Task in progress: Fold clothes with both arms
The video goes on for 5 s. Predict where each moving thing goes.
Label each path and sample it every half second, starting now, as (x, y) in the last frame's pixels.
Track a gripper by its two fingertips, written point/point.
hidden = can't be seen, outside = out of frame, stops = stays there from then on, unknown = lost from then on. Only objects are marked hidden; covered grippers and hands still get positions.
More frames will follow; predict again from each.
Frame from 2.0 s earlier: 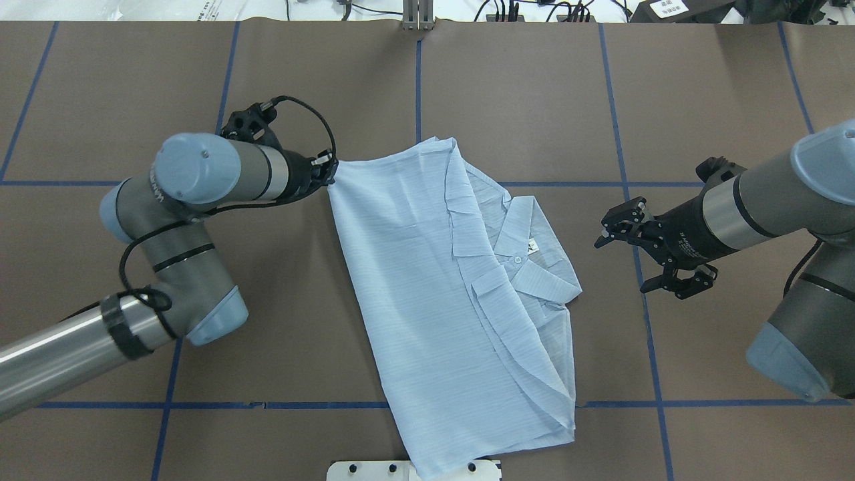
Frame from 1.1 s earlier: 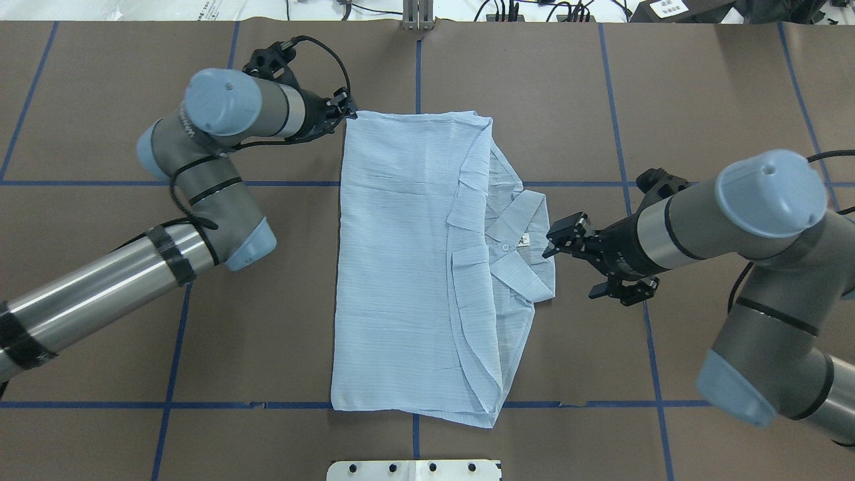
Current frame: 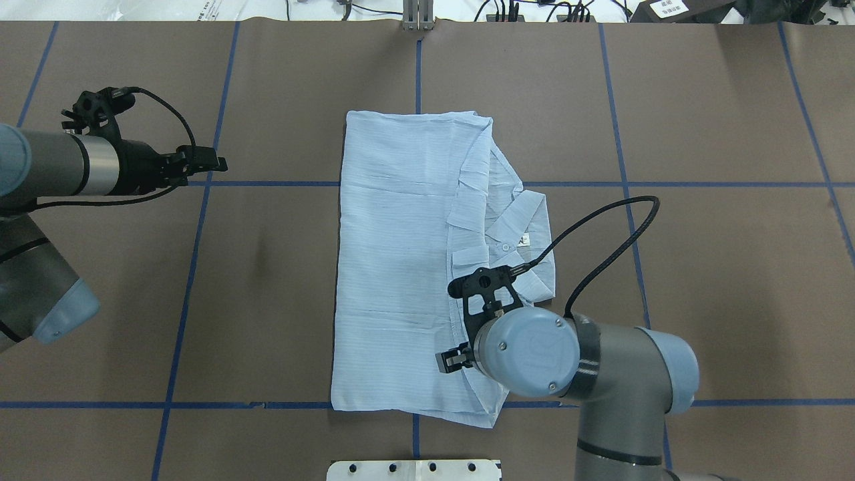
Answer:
robot's right gripper: (457, 354)/(509, 339) (469, 374)/(516, 347) (467, 377)/(511, 347) (464, 377)/(506, 346) (466, 375)/(507, 345) (476, 367)/(516, 337) (524, 358)/(566, 326) (538, 359)/(581, 327) (492, 351)/(535, 320) (466, 354)/(507, 323) (458, 363)/(498, 332)

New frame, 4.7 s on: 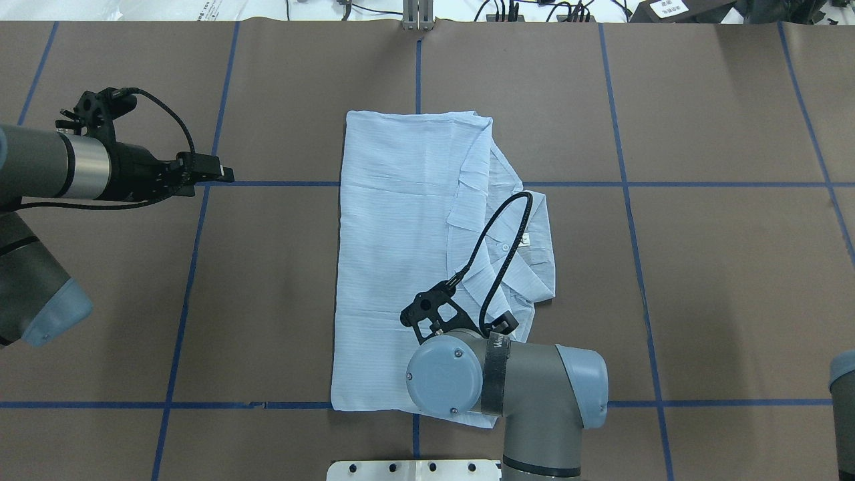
robot's right gripper: (458, 358)/(499, 328) (461, 364)/(501, 334) (474, 362)/(515, 331) (502, 361)/(543, 331) (549, 361)/(591, 330) (562, 354)/(605, 323) (521, 322)/(566, 294) (489, 320)/(541, 309) (461, 339)/(510, 362) (470, 341)/(502, 385) (482, 347)/(502, 395)

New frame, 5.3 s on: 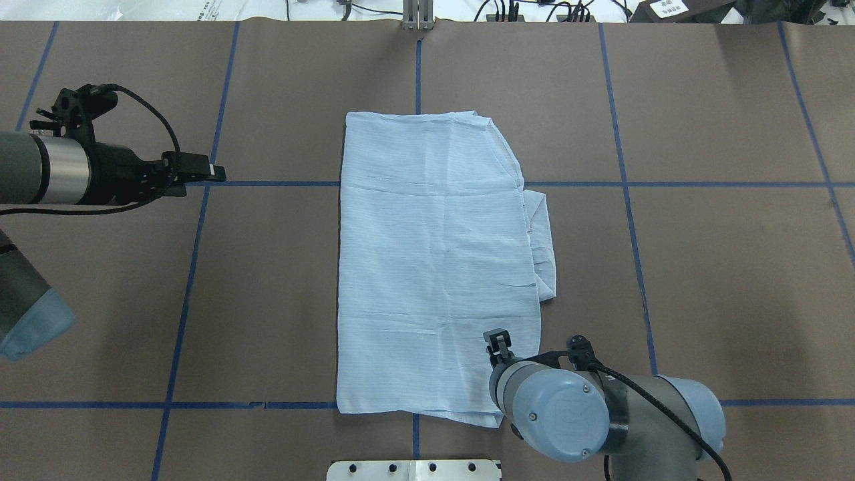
robot's left gripper: (188, 189)/(225, 175) (187, 188)/(224, 174) (186, 186)/(223, 172) (185, 183)/(222, 169) (185, 182)/(222, 168) (185, 182)/(222, 168) (184, 181)/(221, 167) (207, 198)/(242, 174) (274, 299)/(308, 267) (308, 385)/(342, 352) (327, 425)/(361, 393)
robot's right gripper: (491, 351)/(507, 401) (499, 360)/(508, 413) (495, 383)/(503, 436) (493, 392)/(502, 444) (495, 394)/(505, 445) (492, 401)/(498, 434) (487, 410)/(487, 411) (490, 405)/(490, 405) (497, 406)/(497, 406) stops

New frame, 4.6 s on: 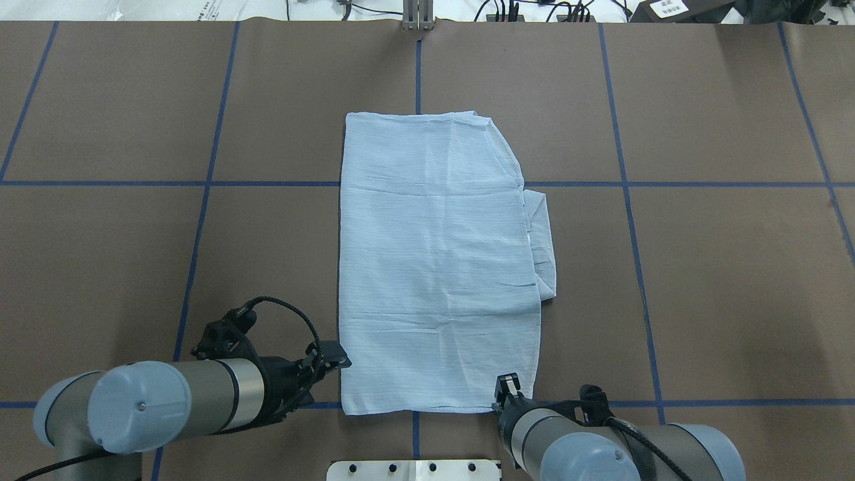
light blue shirt: (438, 266) (438, 266) (438, 266) (438, 266) (438, 265) (438, 253) (438, 234) (436, 214) (434, 203) (433, 194) (431, 186)
robot's left gripper: (313, 393)/(347, 359) (328, 427)/(361, 395) (333, 425)/(364, 396) (340, 420)/(368, 394) (356, 404)/(358, 402) (358, 360)/(359, 360) (362, 285)/(362, 284) (354, 212)/(355, 212) (357, 172)/(357, 172) (358, 144)/(358, 143) (358, 109)/(358, 109)
robot's right gripper: (498, 407)/(499, 407) (497, 407)/(497, 407) (498, 409)/(498, 409) (497, 409)/(498, 410) (497, 407)/(497, 407) (498, 374)/(498, 375) (495, 329)/(495, 329) (500, 252)/(500, 253) (490, 170)/(490, 171) (462, 116)/(463, 117) (475, 121)/(475, 122)

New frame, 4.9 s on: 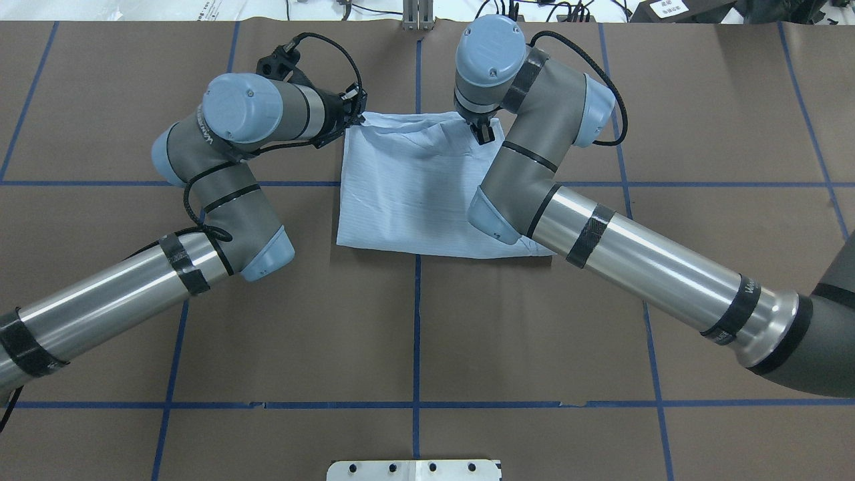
robot's left gripper: (360, 119)/(360, 119) (352, 100)/(352, 99) (354, 99)/(354, 99) (343, 99)/(351, 91) (315, 91)/(337, 75) (262, 114)/(288, 100) (197, 134)/(229, 125) (67, 142)/(104, 147) outside outside outside
robot's right gripper: (472, 120)/(472, 120) (479, 118)/(479, 119) (481, 117)/(481, 117) (478, 102)/(486, 123) (492, 97)/(515, 135) (541, 110)/(577, 141) (622, 126)/(668, 145) (723, 155)/(777, 159) (816, 165)/outside outside outside

